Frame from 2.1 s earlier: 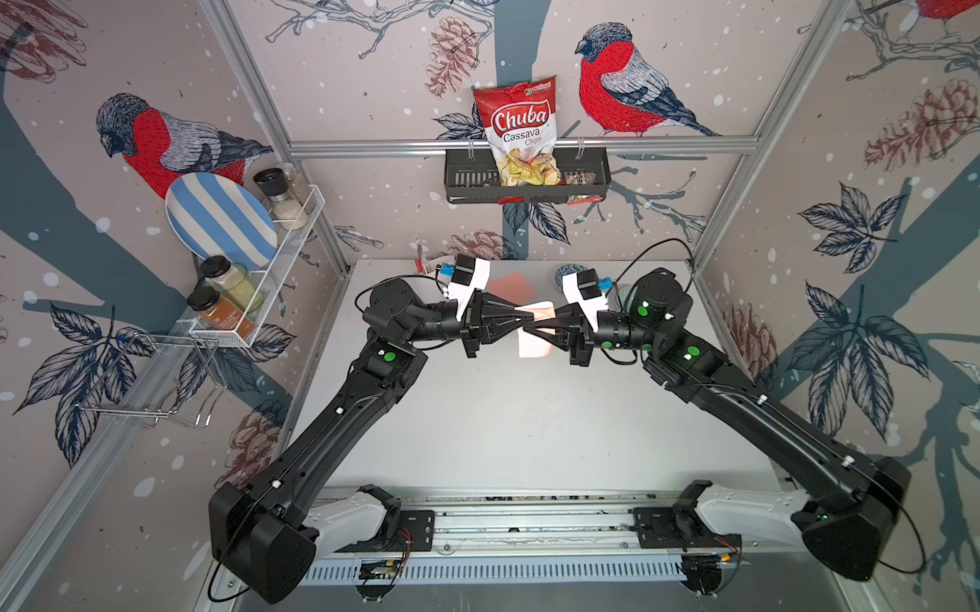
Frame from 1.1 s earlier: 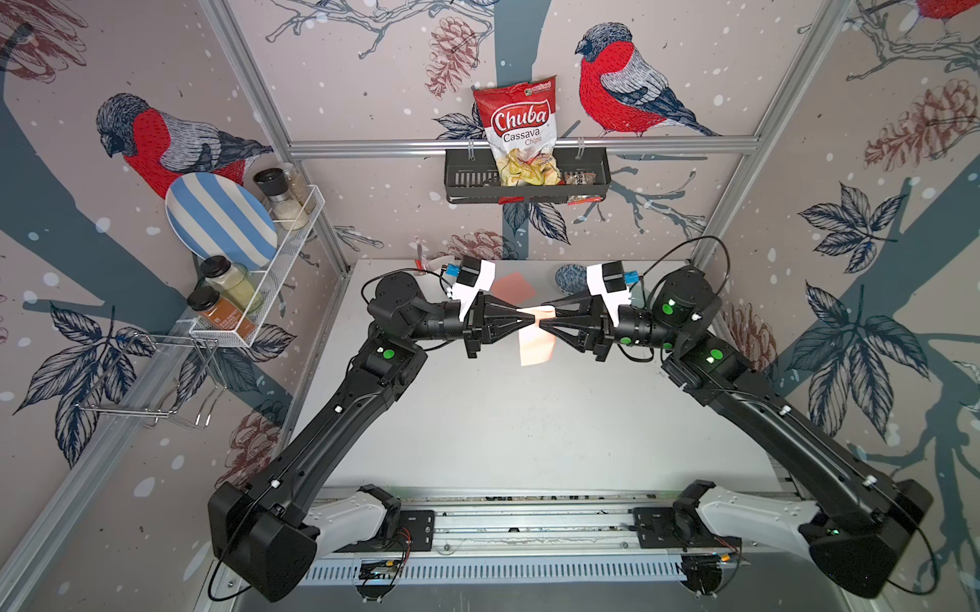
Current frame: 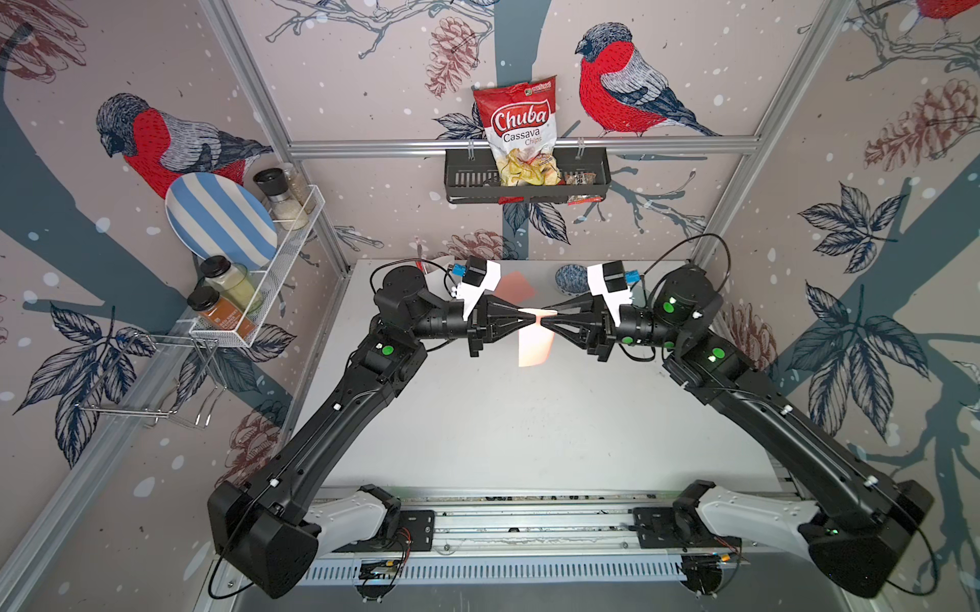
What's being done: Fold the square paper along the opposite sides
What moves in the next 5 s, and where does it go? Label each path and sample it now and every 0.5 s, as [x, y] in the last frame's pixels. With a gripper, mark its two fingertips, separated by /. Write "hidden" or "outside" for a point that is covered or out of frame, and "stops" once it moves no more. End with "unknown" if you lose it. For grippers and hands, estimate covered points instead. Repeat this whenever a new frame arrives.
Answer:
robot's right gripper: [542, 320]/[543, 312] [540, 319]/[540, 314] [541, 319]/[542, 316] [542, 318]/[542, 317] [540, 324]/[541, 315] [539, 325]/[539, 324] [539, 332]/[539, 332] [538, 339]/[538, 338] [537, 349]/[536, 335] [537, 347]/[537, 341] [538, 348]/[538, 348]

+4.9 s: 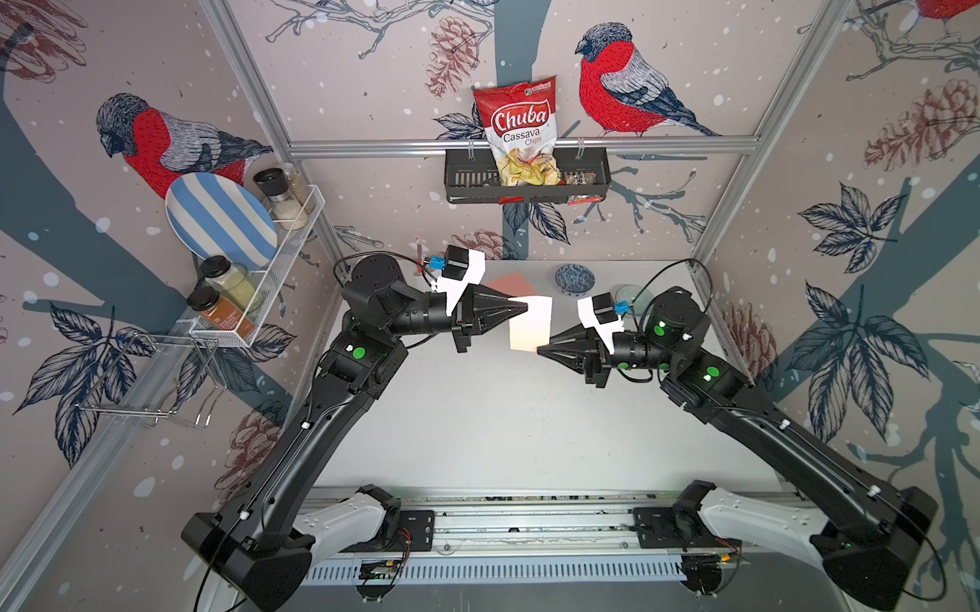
folded pink paper: [530, 324] [530, 324] [530, 323] [528, 321] [527, 321] [524, 320] [529, 332] [542, 352] [546, 361] stops
robot's left gripper: [527, 306]/[527, 307] [526, 307]/[526, 308] [525, 306]/[525, 307] [524, 304]/[524, 305] [524, 303]/[524, 304] [520, 303]/[521, 304] [525, 314]/[526, 314] [542, 339]/[542, 339] [551, 350]/[551, 350] [537, 351]/[548, 352] [518, 341]/[547, 344]
robot's right gripper: [538, 349]/[538, 345] [539, 350]/[539, 349] [540, 349]/[540, 348] [542, 350]/[542, 349] [541, 352]/[541, 351] [555, 362]/[567, 328] [607, 320]/[645, 301] [615, 308]/[653, 297] stops

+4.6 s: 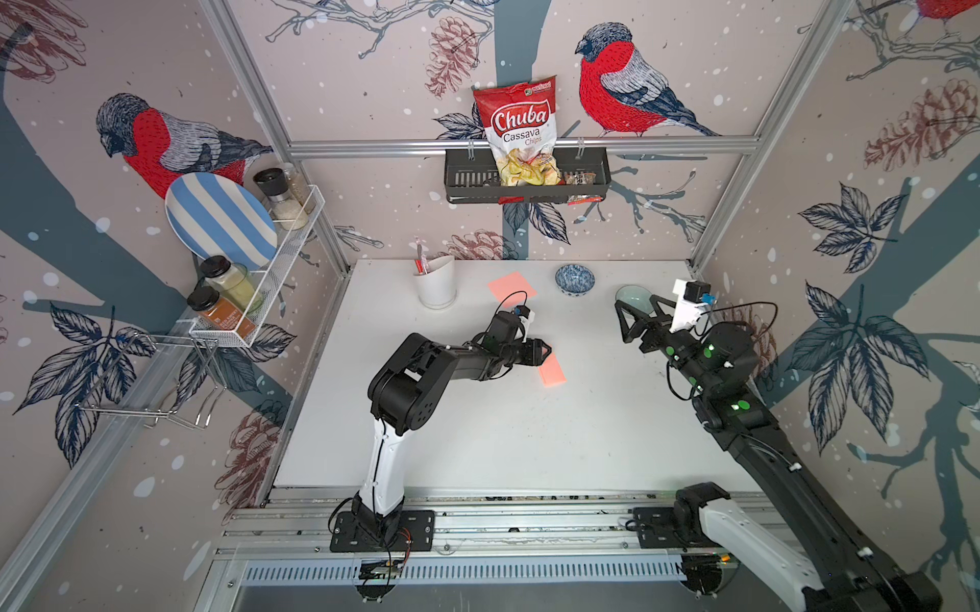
pink square paper: [513, 291] [513, 291] [513, 291] [513, 290] [511, 290] [503, 300] [501, 331] [501, 360] [494, 369] [488, 378] [485, 383]
robot's left gripper: [535, 349]/[551, 350] [514, 337]/[544, 340] [508, 292]/[515, 292] [514, 286]/[515, 286] [510, 290]/[510, 289] [500, 300]/[501, 300] [499, 340]/[499, 340] [495, 372]/[496, 372] [480, 381]/[481, 381] [475, 349]/[476, 349] [472, 381]/[473, 381]
robot's right gripper: [619, 302]/[651, 297] [616, 305]/[648, 299] [602, 303]/[633, 303] [572, 322]/[598, 324] [561, 328]/[585, 330] [562, 328]/[586, 329] [563, 330]/[588, 331] [548, 347]/[573, 345] [544, 351]/[570, 348] [516, 351]/[541, 346] [484, 369]/[505, 359]

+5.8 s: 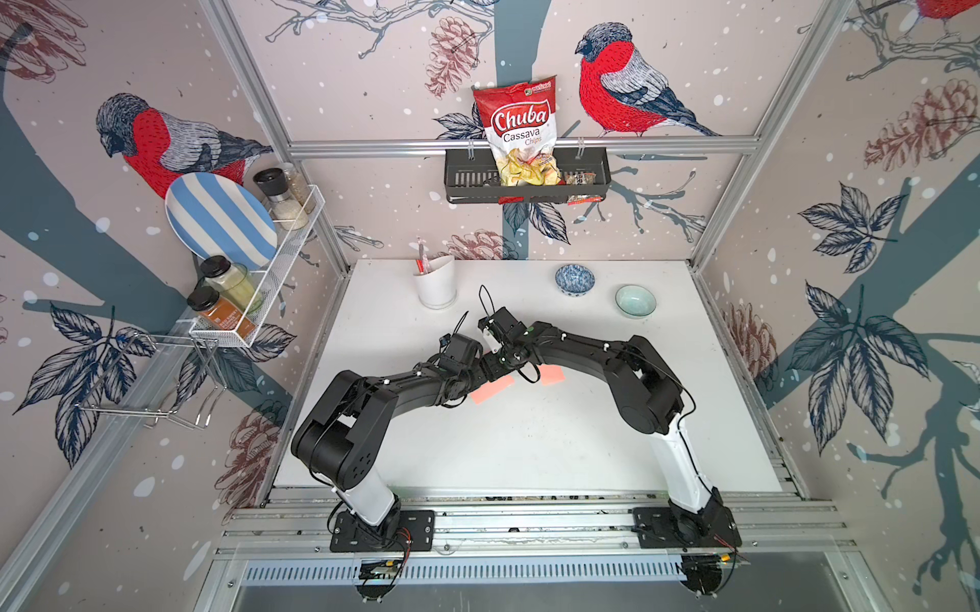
pink square paper: [487, 379] [485, 378] [481, 376] [481, 379] [495, 367] [541, 311] [560, 297] [550, 300] [543, 300] stops
robot's left gripper: [476, 379]/[476, 379] [477, 377]/[477, 376] [477, 376]/[478, 376] [473, 368]/[474, 368] [467, 324]/[477, 322] [475, 282]/[497, 288] [523, 283]/[530, 299] [528, 287]/[531, 303] stops
robot's right gripper: [482, 375]/[500, 366] [482, 377]/[499, 368] [480, 379]/[492, 374] [482, 380]/[489, 377] [494, 365]/[501, 363] [544, 311]/[548, 310] [570, 299]/[573, 295] [560, 302]/[562, 297] [553, 302]/[555, 297] stops

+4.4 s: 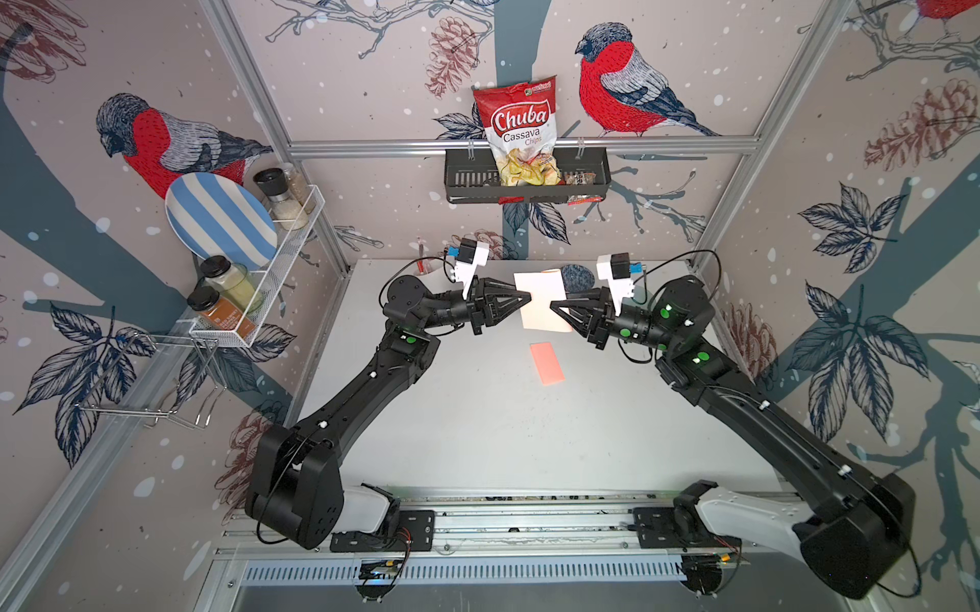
robot's right gripper: [551, 304]/[553, 298] [550, 306]/[552, 300] [580, 277]/[594, 269] [579, 286]/[589, 278] [576, 305]/[583, 292] [566, 317]/[571, 301] [556, 324]/[560, 307] [550, 324]/[555, 307] [543, 322]/[548, 306] [541, 321]/[545, 308] [537, 320]/[539, 311]

